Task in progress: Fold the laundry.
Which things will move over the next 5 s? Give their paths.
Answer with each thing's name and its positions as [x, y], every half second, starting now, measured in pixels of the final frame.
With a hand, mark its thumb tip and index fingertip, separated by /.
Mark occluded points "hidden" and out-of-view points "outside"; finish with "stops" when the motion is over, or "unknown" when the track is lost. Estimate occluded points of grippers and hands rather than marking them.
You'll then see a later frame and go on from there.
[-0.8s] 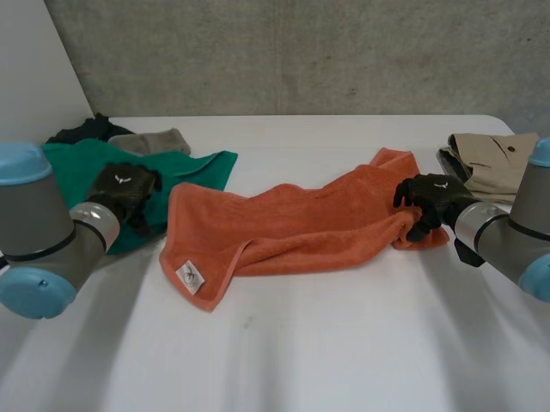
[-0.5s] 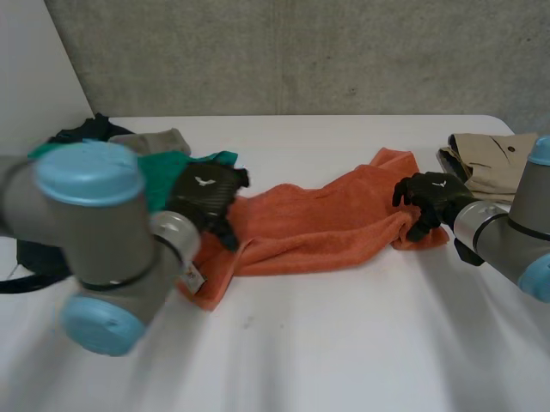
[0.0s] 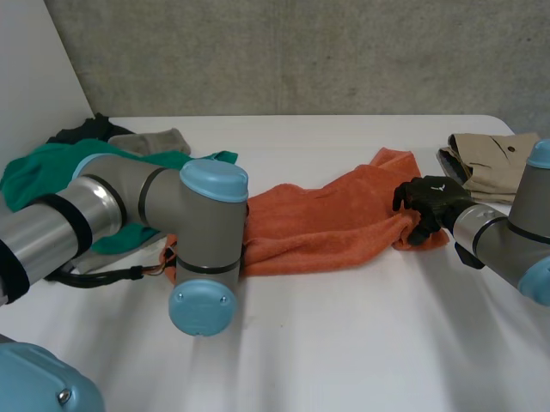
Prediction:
orange towel: [301, 227] [299, 225] [293, 219] [287, 206] [293, 177] [299, 149] [307, 169] [313, 197] [316, 230] [322, 193] [297, 70]
left robot hand: [240, 251]/[241, 238] [212, 235]/[219, 219] [184, 217]/[194, 200] [162, 197]/[172, 179] [165, 164]/[173, 147] [168, 130]/[175, 115] [167, 146]/[174, 131] [161, 177]/[170, 162] [125, 262]/[147, 241] [140, 157]/[156, 140] [105, 35]/[115, 23]
right robot hand: [412, 242]/[395, 209] [427, 246]/[404, 196] [435, 234]/[415, 189] [435, 208]/[423, 184] [425, 185]/[414, 159] [415, 162]/[404, 134] [428, 199]/[414, 162] [442, 243]/[430, 207] [509, 281]/[486, 261] [514, 157]/[499, 137] [490, 60]/[484, 34]

